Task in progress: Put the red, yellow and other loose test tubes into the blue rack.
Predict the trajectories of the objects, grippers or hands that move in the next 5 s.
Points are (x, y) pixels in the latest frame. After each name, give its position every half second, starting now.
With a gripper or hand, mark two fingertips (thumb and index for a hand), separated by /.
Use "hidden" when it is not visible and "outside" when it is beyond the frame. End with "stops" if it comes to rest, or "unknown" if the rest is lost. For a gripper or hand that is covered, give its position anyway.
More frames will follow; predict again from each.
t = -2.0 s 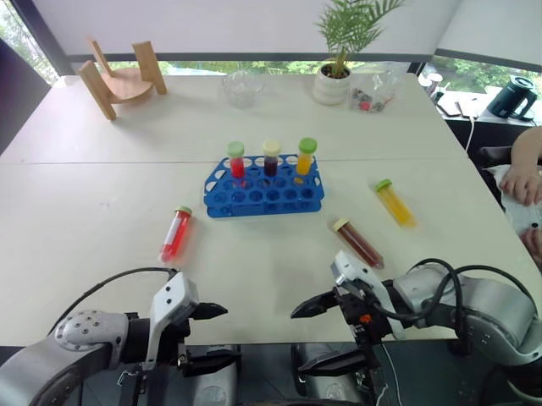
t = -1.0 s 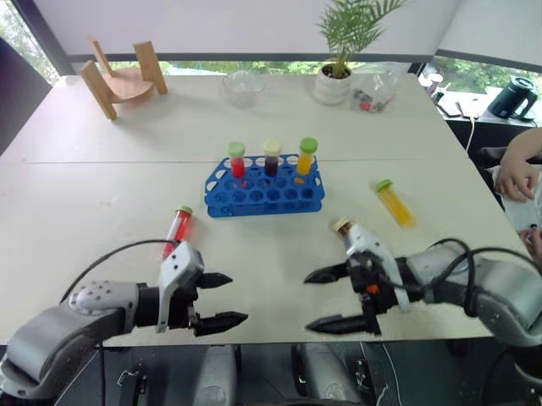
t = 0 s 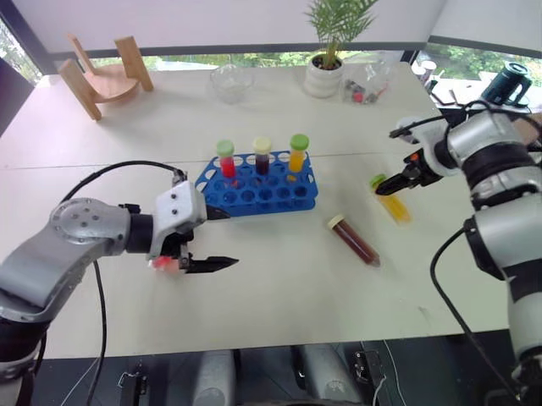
yellow test tube with green cap: (391, 199) (385, 184) (339, 134) (304, 167) (301, 164) (296, 168) (297, 174) (298, 180) (299, 184) (303, 185) (295, 184)
brown test tube with cream cap: (355, 241) (353, 241) (348, 241) (351, 241) (348, 240) (348, 240) (349, 240) (350, 240) (352, 240) (361, 239) (263, 161)
left gripper: (231, 216)/(239, 261) (224, 212)/(234, 256) (196, 198)/(208, 235) (187, 191)/(200, 223) (191, 195)/(204, 228) (193, 195)/(207, 228) (199, 203)/(211, 239) (205, 210)/(215, 250) (218, 221)/(226, 262) (218, 228)/(229, 266) (176, 192)/(191, 224)
right gripper: (385, 184)/(375, 192) (378, 176)/(369, 186) (342, 121)/(326, 133) (315, 153)/(294, 157) (311, 151)/(290, 156) (307, 156)/(286, 161) (328, 177)/(310, 189) (349, 198)/(334, 217) (358, 217)/(345, 238) (355, 223)/(348, 242) (269, 139)/(246, 156)
human hand on the left: outside outside outside outside outside outside outside outside outside (531, 186)/(521, 195) (522, 178)/(512, 189)
human hand on the right: outside outside (526, 218)/(520, 228) (527, 222)/(516, 224) (526, 219)/(511, 222) (525, 219)/(510, 221) outside outside outside outside (522, 221)/(509, 225)

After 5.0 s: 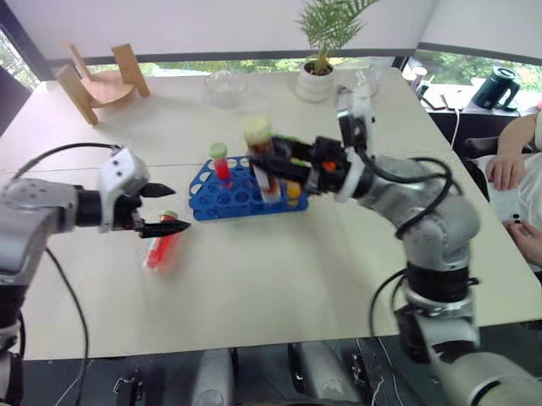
yellow test tube with green cap: (295, 184) hidden hidden (294, 183) (293, 183) (295, 183) (296, 183) (299, 183) (304, 184) (312, 184) (310, 184)
brown test tube with cream cap: (263, 161) (248, 167) (252, 172) (257, 174) (254, 183) (258, 188) (259, 187) (262, 187) (267, 187) (275, 187) (273, 187)
red test tube with green cap: (160, 240) (160, 240) (160, 240) (160, 240) (159, 241) (160, 240) (161, 240) (163, 239) (161, 212) (159, 117) (224, 162)
left gripper: (176, 192)/(191, 224) (165, 189)/(180, 220) (167, 195)/(182, 225) (168, 195)/(183, 225) (167, 193)/(184, 223) (165, 194)/(178, 220) (171, 219)/(156, 230) (179, 231)/(150, 232) (172, 206)/(159, 207) (164, 109)/(171, 116) (223, 154)/(235, 162)
right gripper: (269, 139)/(246, 156) (255, 150)/(234, 156) (260, 156)/(239, 162) (264, 160)/(244, 166) (259, 168)/(237, 177) (257, 167)/(227, 195) (249, 208)/(242, 254) (243, 228)/(246, 284) (251, 214)/(246, 266) (287, 187)/(279, 229) (302, 186)/(293, 226)
human hand on the left: (522, 178)/(512, 189) (521, 176)/(511, 187) (520, 176)/(510, 187) (523, 163)/(513, 176) outside outside outside outside outside outside outside
human hand on the right: (522, 221)/(509, 225) (521, 219)/(507, 222) (521, 219)/(506, 222) (534, 209)/(521, 205) outside outside outside outside outside outside outside

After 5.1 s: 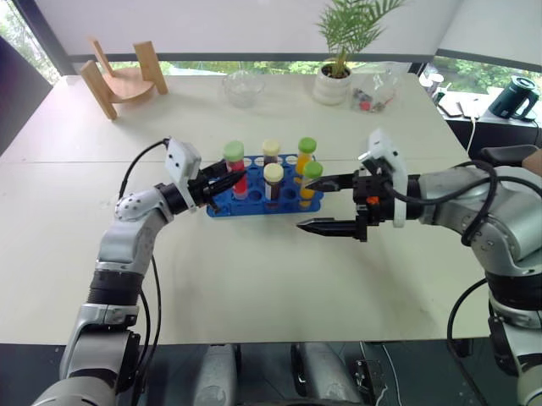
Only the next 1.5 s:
red test tube with green cap: (237, 171) (236, 177) (234, 184) (233, 191)
left gripper: (235, 162)/(247, 172) (231, 164)/(246, 179) (226, 167)/(244, 188) (221, 169)/(242, 197)

